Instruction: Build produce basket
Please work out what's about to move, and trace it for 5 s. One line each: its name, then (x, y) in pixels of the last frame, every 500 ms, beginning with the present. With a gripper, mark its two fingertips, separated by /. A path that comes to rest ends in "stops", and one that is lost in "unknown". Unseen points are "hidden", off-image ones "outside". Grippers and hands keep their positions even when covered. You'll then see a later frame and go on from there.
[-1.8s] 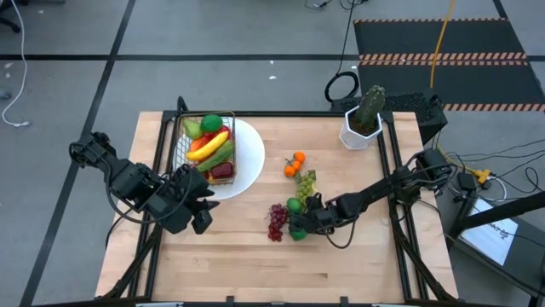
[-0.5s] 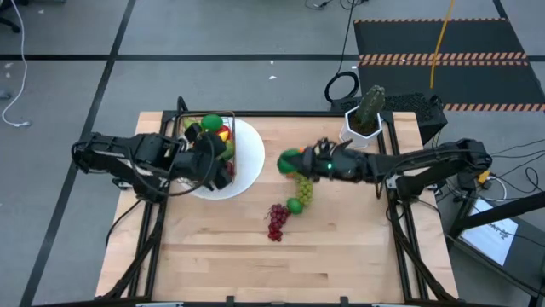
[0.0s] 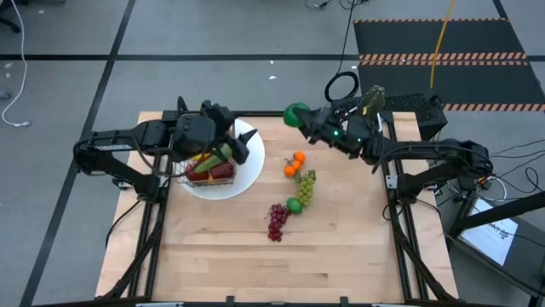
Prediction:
large dark green avocado: (296, 114) (297, 110) (296, 112) (295, 114) (295, 117) (290, 114) (263, 100) (241, 102) (233, 120) (231, 132) (231, 130)
robot's left gripper: (244, 114)/(257, 130) (273, 110)/(288, 133) (279, 101)/(295, 123) (289, 106)/(303, 128) (290, 104)/(303, 126) (289, 106)/(300, 124) (260, 92)/(274, 107) (243, 99)/(247, 103) (240, 132)/(234, 131) (239, 134)/(233, 137) (239, 122)/(235, 143)
robot's right gripper: (293, 110)/(292, 119) (295, 104)/(293, 113) (294, 105)/(291, 116) (293, 108)/(291, 118) (291, 111)/(289, 120) (291, 110)/(289, 119) (300, 105)/(294, 113) (301, 123)/(296, 130) (302, 154)/(300, 156) (305, 178)/(303, 174) (303, 189)/(301, 180)

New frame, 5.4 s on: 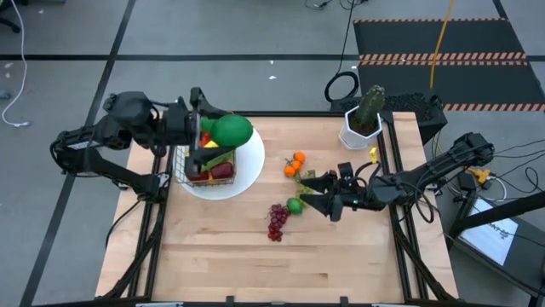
large dark green avocado: (232, 130) (232, 129) (231, 122) (225, 114) (209, 123) hidden (194, 144) stops
robot's left gripper: (238, 117)/(237, 147) (237, 113)/(239, 144) (237, 110)/(239, 141) (228, 103)/(238, 122) (200, 118)/(216, 129) (186, 138)/(203, 146) (179, 142)/(197, 150) (186, 134)/(206, 143) (201, 127)/(220, 136) (221, 138)/(239, 144) (230, 157)/(246, 163)
robot's right gripper: (300, 195)/(301, 182) (308, 181)/(312, 167) (326, 169)/(329, 153) (325, 167)/(329, 151) (323, 158)/(330, 147) (326, 143)/(333, 137) (322, 142)/(328, 137) (301, 166)/(306, 162) (288, 197)/(295, 180) (293, 212)/(297, 192) (293, 213)/(294, 193)

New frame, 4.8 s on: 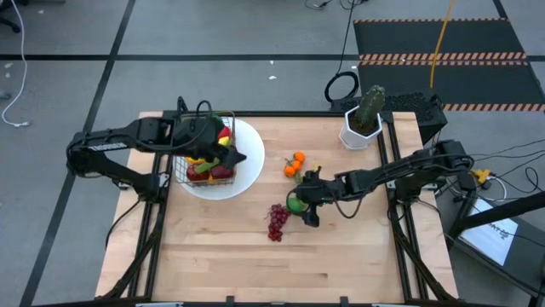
small green lime: (295, 206) (295, 206) (295, 204) (293, 196) (292, 177) (295, 151) (295, 128) (289, 115) (280, 111) (271, 107) (266, 110)
robot's left gripper: (230, 150)/(246, 157) (230, 164)/(246, 169) (237, 166)/(254, 172) (237, 163)/(254, 170) (226, 145)/(240, 157) (208, 131)/(219, 147) (205, 127)/(216, 149) (202, 125)/(214, 142) (198, 119)/(209, 136) stops
robot's right gripper: (293, 213)/(294, 193) (294, 216)/(293, 196) (294, 212)/(294, 198) (292, 206)/(293, 192) (292, 186)/(292, 174) (292, 157)/(294, 150) (295, 132)/(297, 124) (279, 121)/(284, 109) (259, 132)/(265, 114) (263, 114)/(271, 99) (264, 110)/(269, 107)

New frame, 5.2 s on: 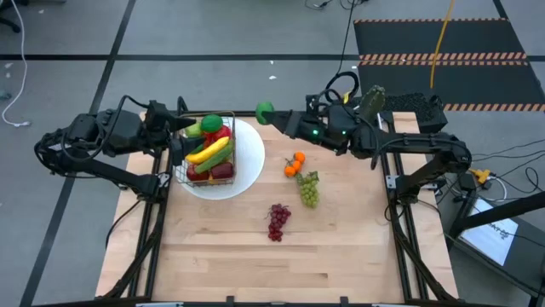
small green lime: (265, 113) (264, 119) (264, 118) (262, 121) (263, 121) (264, 123) (253, 126) (232, 132) (226, 156) stops
robot's right gripper: (264, 112)/(268, 113) (263, 116)/(267, 120) (263, 117)/(267, 117) (260, 128)/(266, 115) (260, 127)/(266, 114) (263, 129)/(270, 124) (253, 127)/(259, 123) (229, 133)/(236, 128) (223, 162)/(229, 156) (224, 158)/(232, 150) (234, 154)/(244, 141)

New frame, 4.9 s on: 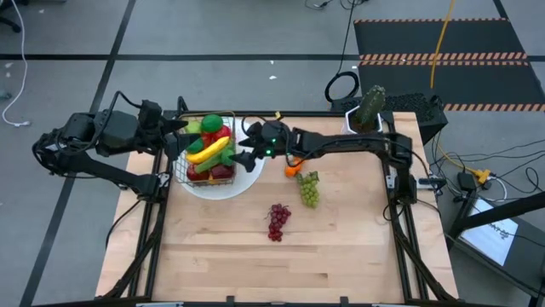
robot's left gripper: (189, 123)/(201, 135) (197, 132)/(210, 144) (211, 137)/(223, 149) (213, 133)/(219, 136) (225, 140)/(228, 142) (229, 144)/(232, 146) (230, 149)/(232, 151) (230, 154)/(232, 156) (230, 158)/(232, 160) (232, 155)/(234, 157) (233, 152)/(235, 154)
robot's right gripper: (229, 156)/(238, 144) (259, 144)/(271, 133) (277, 138)/(286, 128) (280, 144)/(286, 133) (282, 155)/(288, 145) (282, 153)/(287, 145) (282, 157)/(287, 150) (285, 165)/(291, 156) (291, 165)/(293, 162) (289, 159)/(289, 159) (296, 157)/(298, 156)

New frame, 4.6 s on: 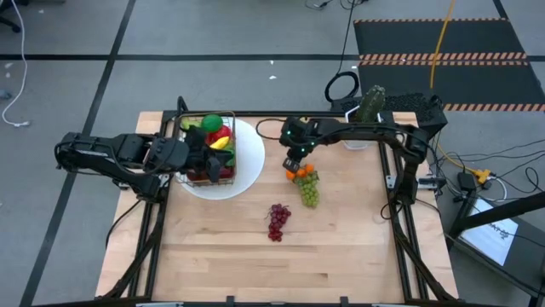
cluster of small oranges: (300, 171) (300, 171) (300, 171) (300, 172) (300, 172) (299, 170) (296, 166) (285, 153) (272, 139) (276, 129) (280, 119)
robot's left gripper: (232, 154)/(234, 156) (233, 151)/(235, 153) (232, 146)/(235, 148) (233, 146)/(235, 148) (233, 146)/(235, 148) (233, 147)/(235, 149) (234, 150)/(236, 151) (236, 149)/(240, 154) (256, 145)/(267, 155) (247, 137)/(255, 143) (240, 128)/(246, 131)
robot's right gripper: (289, 158)/(289, 158) (299, 158)/(303, 156) (298, 167)/(306, 163) (296, 168)/(302, 165) (296, 170)/(300, 168) (297, 168)/(297, 168) (289, 161)/(289, 161) (280, 144)/(280, 144) (270, 126)/(270, 126) (273, 117)/(273, 117) (275, 116)/(275, 116)

